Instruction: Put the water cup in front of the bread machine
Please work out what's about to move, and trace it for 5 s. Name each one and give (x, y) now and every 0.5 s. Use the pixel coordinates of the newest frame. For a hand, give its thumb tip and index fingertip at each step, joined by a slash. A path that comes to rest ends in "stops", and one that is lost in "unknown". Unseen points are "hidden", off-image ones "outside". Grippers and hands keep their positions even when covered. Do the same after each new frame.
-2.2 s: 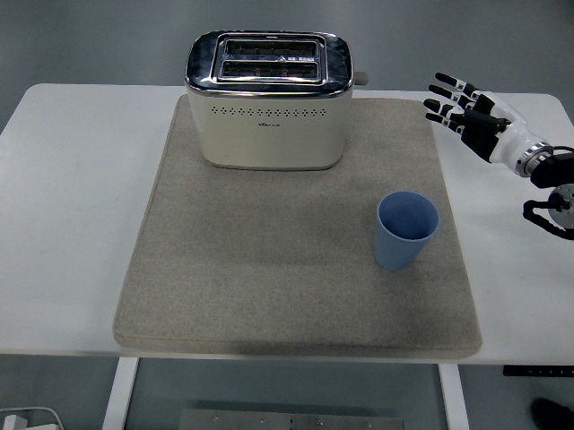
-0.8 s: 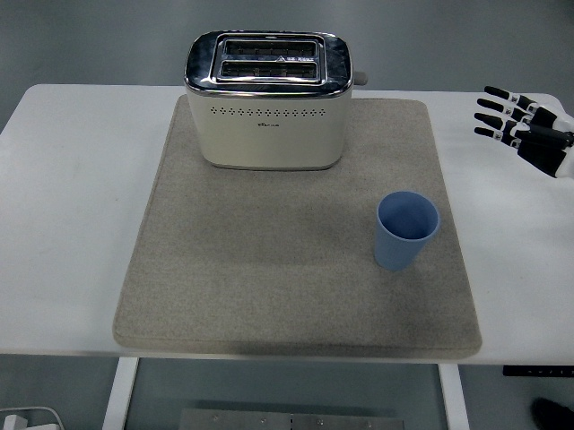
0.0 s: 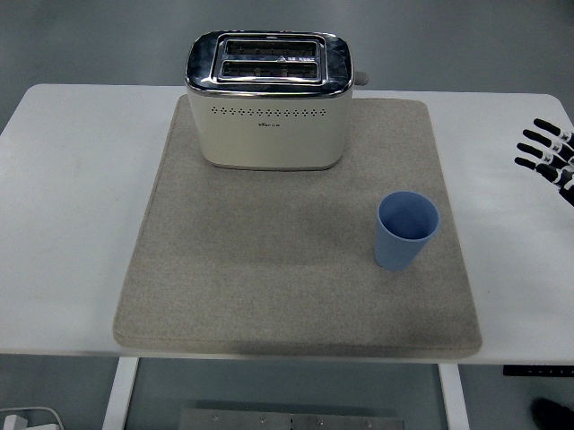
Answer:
black and white robot hand: (537, 168)/(535, 122) (517, 204)/(514, 161) (494, 213)/(492, 170) (487, 213)/(487, 170) (485, 217)/(486, 175) (490, 217)/(491, 176) (489, 215)/(491, 175) (494, 212)/(497, 171) (506, 203)/(509, 161) (496, 222)/(496, 178) (487, 238)/(485, 191)

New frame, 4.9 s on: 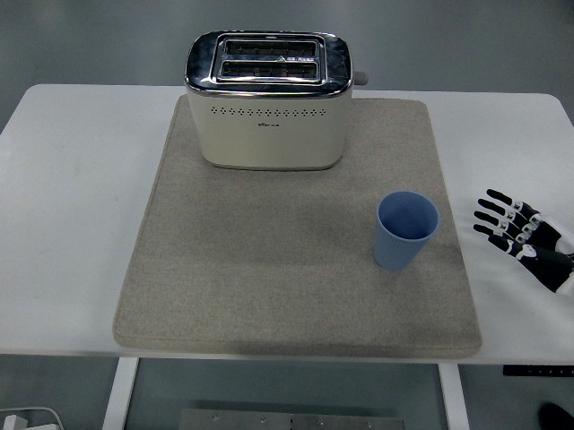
black and white robot hand: (490, 238)/(488, 192) (477, 235)/(475, 187) (450, 228)/(451, 180) (438, 239)/(439, 193) (426, 244)/(428, 195) (414, 246)/(419, 194) (406, 252)/(416, 202) (397, 256)/(413, 209) (397, 250)/(413, 203) (396, 250)/(413, 203) (397, 245)/(413, 201)

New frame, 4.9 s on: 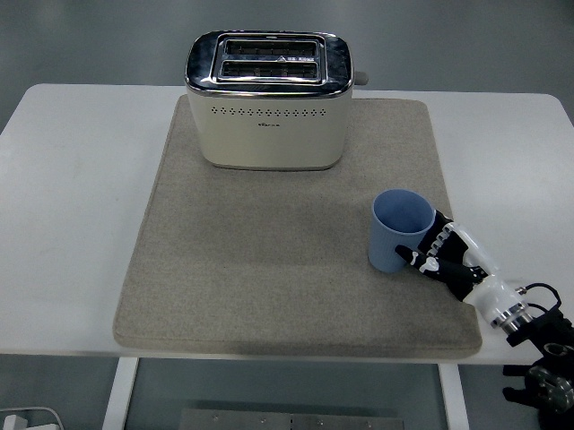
blue plastic cup: (399, 230) (398, 217) (362, 197) (320, 183) (268, 177) (255, 183) (261, 185) (266, 186) (271, 189) (274, 189) (277, 188)
black and white robot hand: (396, 248)/(413, 203) (397, 232)/(412, 189) (359, 214)/(376, 171) (317, 200)/(334, 158) (266, 194)/(280, 152) (253, 198)/(266, 158) (259, 200)/(271, 156) (257, 201)/(270, 150) (261, 205)/(277, 150) (275, 205)/(292, 153) (296, 202)/(313, 152)

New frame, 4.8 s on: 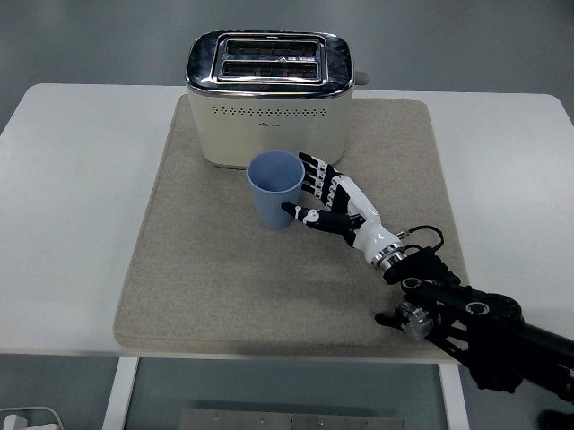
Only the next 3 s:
black and white robot hand: (283, 205)/(300, 154) (314, 198)/(332, 149) (395, 176)/(414, 134) (425, 157)/(441, 125) (436, 143)/(450, 117) (437, 136)/(450, 109) (435, 133)/(448, 106)

